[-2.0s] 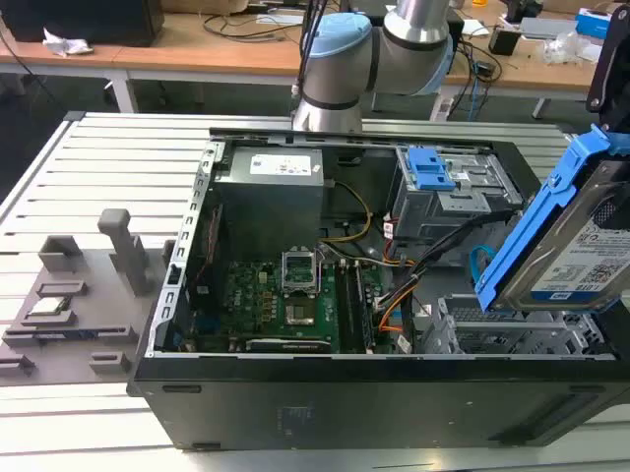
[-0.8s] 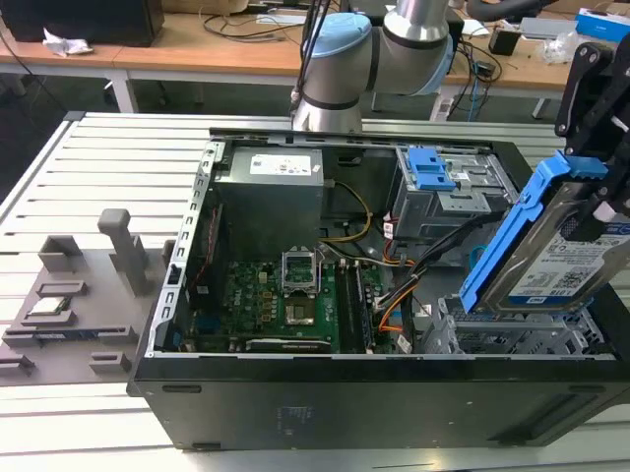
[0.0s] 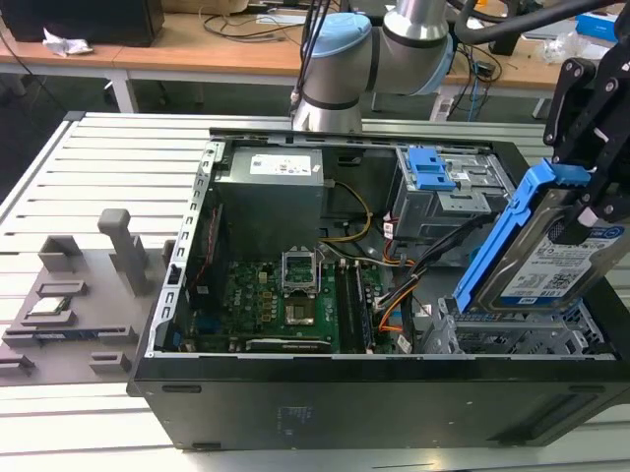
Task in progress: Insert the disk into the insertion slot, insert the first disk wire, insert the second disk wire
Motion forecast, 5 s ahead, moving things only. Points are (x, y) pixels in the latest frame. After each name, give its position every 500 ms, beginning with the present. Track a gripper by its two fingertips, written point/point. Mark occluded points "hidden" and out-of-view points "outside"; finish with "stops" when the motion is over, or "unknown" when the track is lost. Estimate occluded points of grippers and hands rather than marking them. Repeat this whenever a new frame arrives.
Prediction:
hard disk in blue caddy: (555, 242) (553, 245) (549, 250) (542, 256) (539, 261) (534, 267) (529, 274) (527, 279) (524, 282) (515, 296) (505, 312)
black two-finger gripper: (564, 242)/(558, 226) (561, 245)/(555, 229) (556, 250)/(551, 234) (550, 257)/(544, 241) (547, 261)/(541, 245) (541, 268)/(535, 252) (536, 274)/(530, 259) (534, 279)/(528, 263) (531, 282)/(525, 266) (529, 280)/(524, 266) (527, 277)/(523, 265)

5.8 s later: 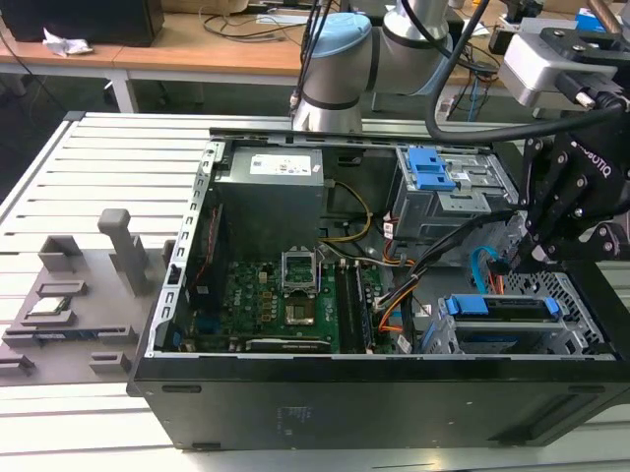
black two-finger gripper: (525, 272)/(522, 265) (532, 267)/(529, 261) (533, 263)/(530, 257) (530, 258)/(527, 252) (525, 257)/(521, 251) (525, 261)/(514, 248) (525, 270)/(506, 250) (519, 275)/(501, 257) (515, 271)/(507, 262) (516, 275)/(511, 269) (520, 285)/(515, 279)

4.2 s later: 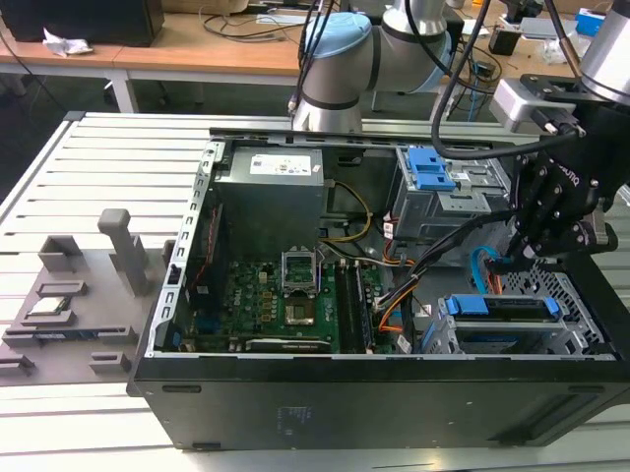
multicoloured disk power wire: (501, 275) (504, 278) (507, 282) (510, 285) stops
black two-finger gripper: (514, 269)/(509, 264) (518, 279)/(513, 273) (522, 289)/(517, 283) (526, 298)/(521, 292) (527, 303)/(522, 297) (526, 304)/(521, 298) (527, 303)/(522, 297) (532, 294)/(526, 286) (537, 284)/(530, 276) (541, 275)/(535, 266) (546, 269)/(537, 258)

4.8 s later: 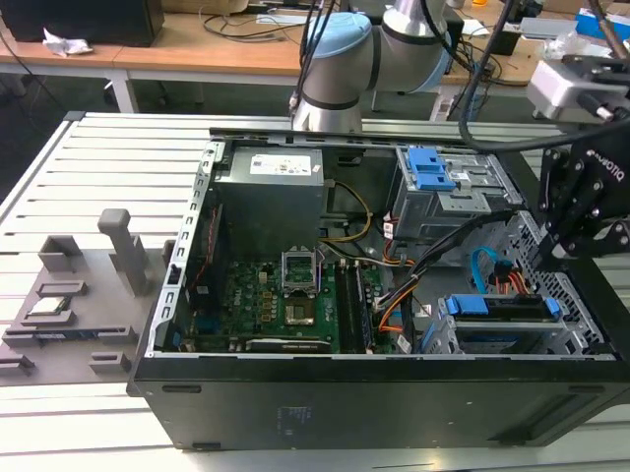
black two-finger gripper: (544, 269)/(537, 260) (548, 269)/(537, 256) (551, 269)/(537, 253) (554, 269)/(537, 249) (545, 272)/(528, 251) (529, 276)/(514, 257) (513, 280)/(501, 263) (505, 281)/(496, 267) (503, 280)/(496, 271) (503, 281)/(498, 275) (505, 287)/(500, 281)

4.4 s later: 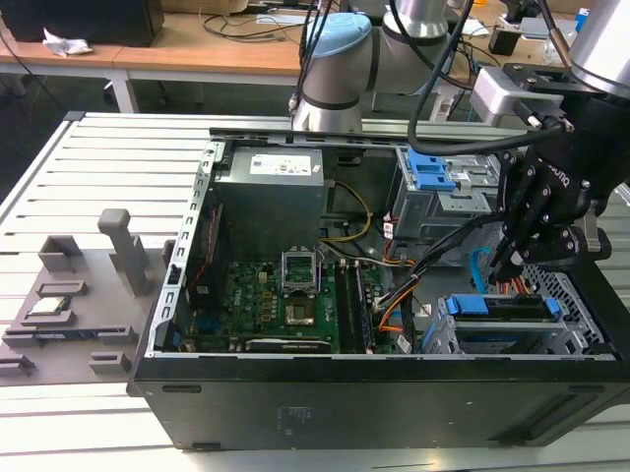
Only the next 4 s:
black two-finger gripper: (502, 279)/(497, 273) (505, 286)/(500, 280) (507, 292)/(502, 286) (509, 299)/(505, 293) (509, 301)/(504, 295) (508, 303)/(504, 297) (507, 305)/(502, 299) (510, 304)/(502, 294) (515, 302)/(503, 287)

